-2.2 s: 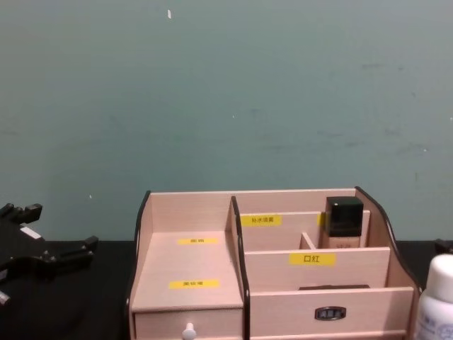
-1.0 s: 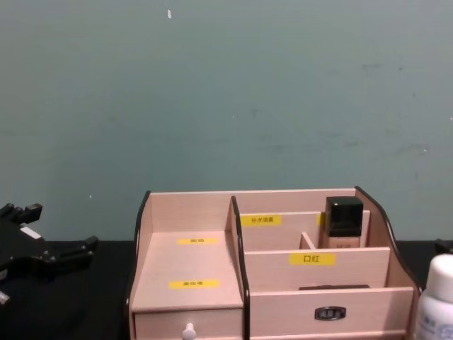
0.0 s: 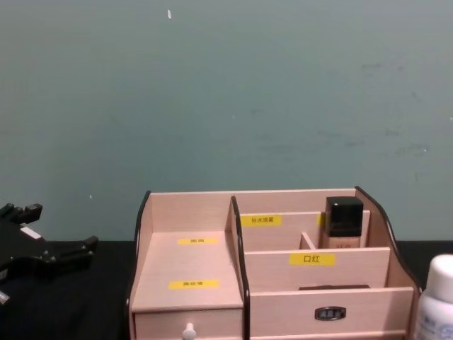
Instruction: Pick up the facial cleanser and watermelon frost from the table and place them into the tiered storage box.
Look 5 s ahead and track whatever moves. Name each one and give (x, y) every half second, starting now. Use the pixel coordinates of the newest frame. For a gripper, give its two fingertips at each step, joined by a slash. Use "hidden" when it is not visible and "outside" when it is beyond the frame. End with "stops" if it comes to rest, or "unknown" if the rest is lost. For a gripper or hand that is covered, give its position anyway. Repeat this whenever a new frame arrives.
white spray bottle: (437, 339) (437, 339) (437, 339) (437, 339) (437, 339) (437, 339) (437, 339) (437, 339) (435, 334) (423, 297) (389, 233)
robot's right gripper: outside outside outside outside outside (413, 339)/outside (406, 336)/(450, 296) (411, 329)/(443, 300) (414, 326)/(441, 302) (403, 292)/(430, 269) (341, 177)/(370, 156)

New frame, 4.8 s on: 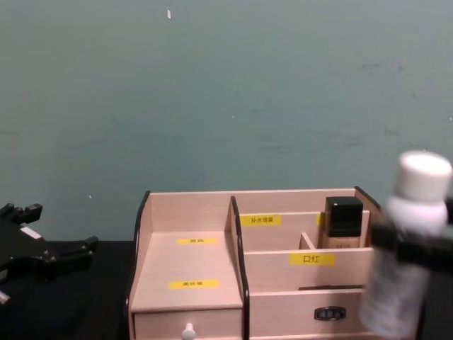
white spray bottle: (406, 245) (364, 216) (322, 186) (288, 164) (286, 171) (283, 183) (281, 195) (283, 212) (284, 219) (281, 224) (279, 226)
robot's right gripper: (373, 230)/(400, 208) (294, 140)/(324, 123) (267, 144)/(297, 129) (257, 151)/(286, 136) (257, 157)/(286, 143) (252, 168)/(279, 153) (251, 183)/(279, 168) (254, 201)/(281, 186) (254, 208)/(281, 193) (248, 210)/(288, 188) (263, 188)/(309, 161)

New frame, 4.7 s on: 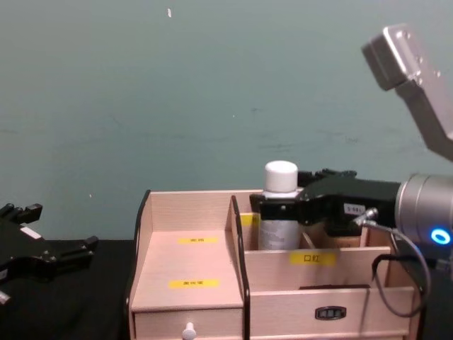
robot's right gripper: (249, 202)/(294, 178) (277, 206)/(325, 176) (327, 295)/(380, 252) outside/(397, 332) outside outside outside outside outside outside outside

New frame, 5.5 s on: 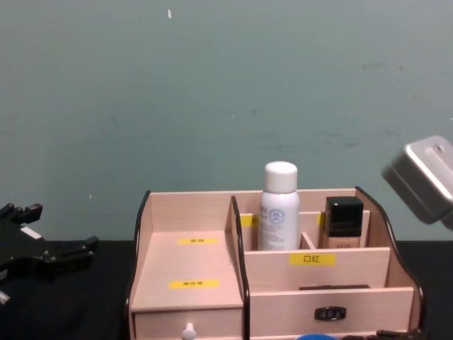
cream jar with blue lid: (311, 339) (289, 339) (252, 319) (224, 284) (212, 262) (201, 240) (193, 232) (191, 238) (191, 246) stops
robot's right gripper: outside outside/(317, 315) (240, 317)/(283, 282) (201, 272)/(245, 242) (177, 246)/(221, 222) (175, 223)/(217, 203) (170, 224)/(211, 205) (168, 229)/(209, 210) (169, 237)/(210, 219) (163, 240)/(216, 216) (164, 197)/(226, 169)

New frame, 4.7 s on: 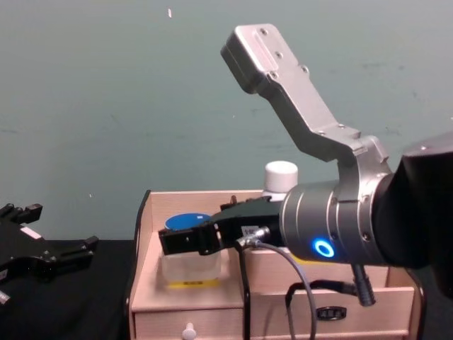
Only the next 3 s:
robot's right gripper: (160, 237)/(218, 210) (182, 168)/(246, 138) (297, 130)/(363, 105) (388, 163)/outside (411, 201)/outside stops

